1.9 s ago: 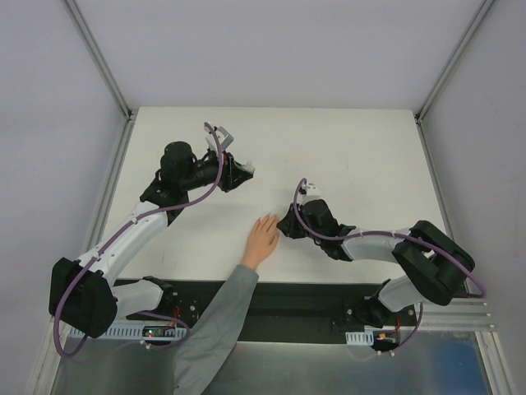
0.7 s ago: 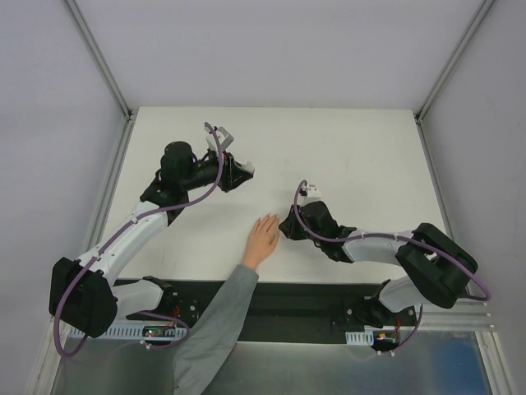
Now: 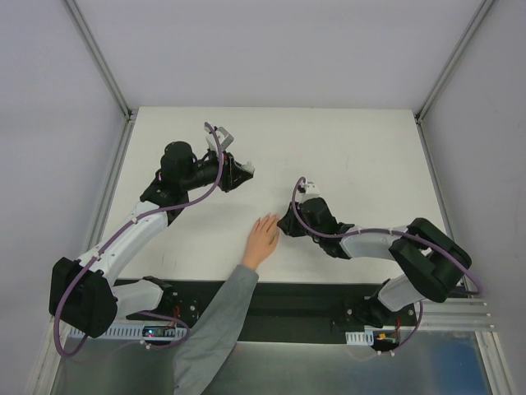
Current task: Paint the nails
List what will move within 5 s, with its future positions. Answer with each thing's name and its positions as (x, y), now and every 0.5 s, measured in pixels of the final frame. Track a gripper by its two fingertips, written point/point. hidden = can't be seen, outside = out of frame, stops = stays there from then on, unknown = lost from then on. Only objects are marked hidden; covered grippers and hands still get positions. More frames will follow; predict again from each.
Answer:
clear nail polish bottle: (247, 169) (248, 169) (249, 169) (249, 170) (249, 170) (250, 170) (252, 190) (252, 207) stops
white brush cap: hidden hidden hidden hidden hidden hidden (303, 198) (287, 189) (264, 197) (259, 197) (256, 195)
robot's left gripper: (250, 168)/(254, 172) (250, 168)/(253, 172) (250, 168)/(253, 172) (251, 169)/(254, 173) (251, 169)/(254, 173) (251, 169)/(255, 173) (254, 178)/(257, 183) (257, 205)/(257, 212) stops
robot's right gripper: (279, 223)/(282, 222) (277, 223)/(280, 223) (278, 225)/(282, 225) (281, 226)/(285, 226) (281, 225)/(284, 225) (278, 222)/(282, 222) (300, 203)/(304, 202) (288, 185)/(291, 182) (259, 197)/(262, 194) (257, 193)/(261, 190) (255, 192)/(258, 188)

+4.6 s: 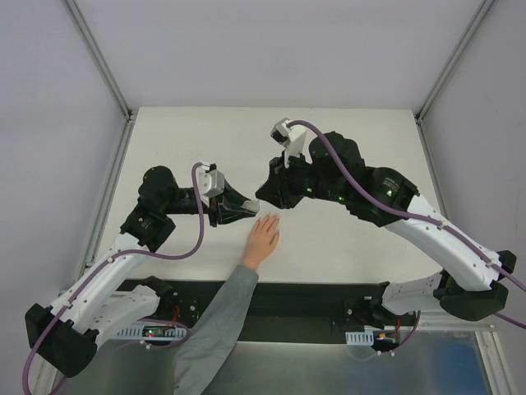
white brush cap: (259, 196) (256, 195) (254, 194) (254, 194) (256, 197) (256, 197) hidden hidden hidden (260, 207) (260, 207)
robot's left gripper: (256, 204)/(257, 211) (257, 205)/(257, 212) (256, 206)/(257, 213) (256, 206)/(257, 213) (256, 206)/(257, 213) (256, 204)/(256, 212) (255, 204)/(255, 211) (254, 205)/(255, 211) (256, 206)/(256, 213) (259, 214)/(258, 221) (259, 215)/(258, 222)
robot's right gripper: (257, 192)/(261, 189) (254, 192)/(257, 189) (253, 191)/(256, 188) (252, 190)/(255, 187) (255, 194)/(259, 191) (254, 193)/(258, 190) (249, 201)/(252, 198) (247, 201)/(256, 196) (253, 204)/(273, 183) (262, 218)/(265, 198) (259, 217)/(261, 200)

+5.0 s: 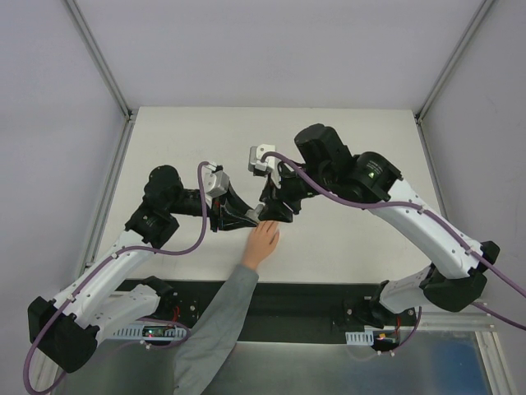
clear nail polish bottle: (253, 215) (252, 215) (244, 203) hidden (253, 211) (253, 211) (254, 212) (255, 215) (254, 212) (251, 204) hidden
robot's left gripper: (259, 215)/(258, 222) (259, 215)/(259, 221) (251, 200)/(253, 206) (250, 193)/(252, 199) (259, 211)/(259, 218) (261, 212)/(260, 219) (261, 211)/(260, 218) (261, 212)/(260, 219) (262, 217)/(261, 223) (258, 204)/(258, 210) (252, 198)/(254, 204)
robot's right gripper: (259, 217)/(261, 200) (257, 214)/(257, 207) (248, 199)/(251, 196) (239, 189)/(262, 179) (262, 203)/(267, 183) (257, 215)/(257, 199) (256, 210)/(256, 200) (254, 207)/(254, 202) (252, 212)/(253, 207) (249, 196)/(251, 193) (246, 190)/(254, 188)

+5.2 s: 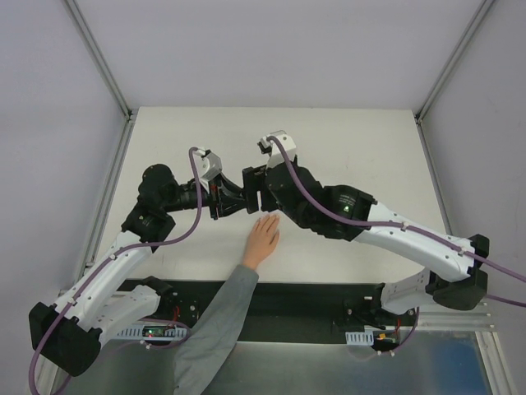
robot's left gripper: (252, 194)/(254, 200) (259, 197)/(259, 203) (260, 200)/(258, 207) (259, 203)/(258, 209) (254, 197)/(255, 202) (252, 191)/(253, 197) (256, 197)/(256, 203) (256, 199)/(255, 205) (256, 199)/(255, 205) (254, 196)/(255, 202) (250, 192)/(251, 197)
robot's right gripper: (243, 190)/(270, 181) (259, 200)/(265, 178) (253, 198)/(253, 187) (250, 194)/(250, 191) (253, 188)/(256, 187) (251, 186)/(273, 182) (260, 193)/(271, 172) (254, 196)/(255, 183) (252, 194)/(253, 186) (248, 186)/(250, 184) (251, 182)/(257, 182)

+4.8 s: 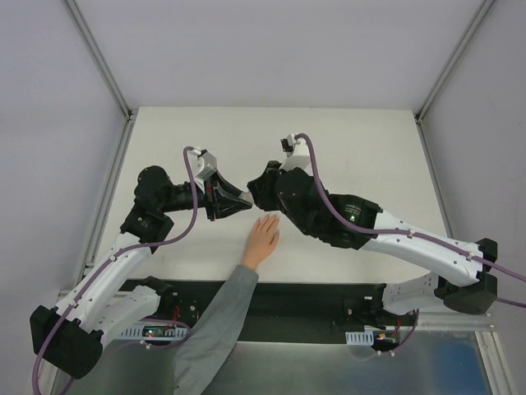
white brush cap: hidden (249, 184) (260, 187) (258, 188) hidden hidden hidden (258, 186) stops
robot's right gripper: (251, 184)/(255, 184) (247, 188)/(277, 178) (258, 193)/(266, 175) (253, 189)/(253, 185) (252, 187)/(253, 183) (251, 183)/(255, 182) (257, 178)/(284, 162) (256, 201)/(260, 179) (258, 197)/(258, 181) (255, 192)/(253, 181) (250, 188)/(250, 186)

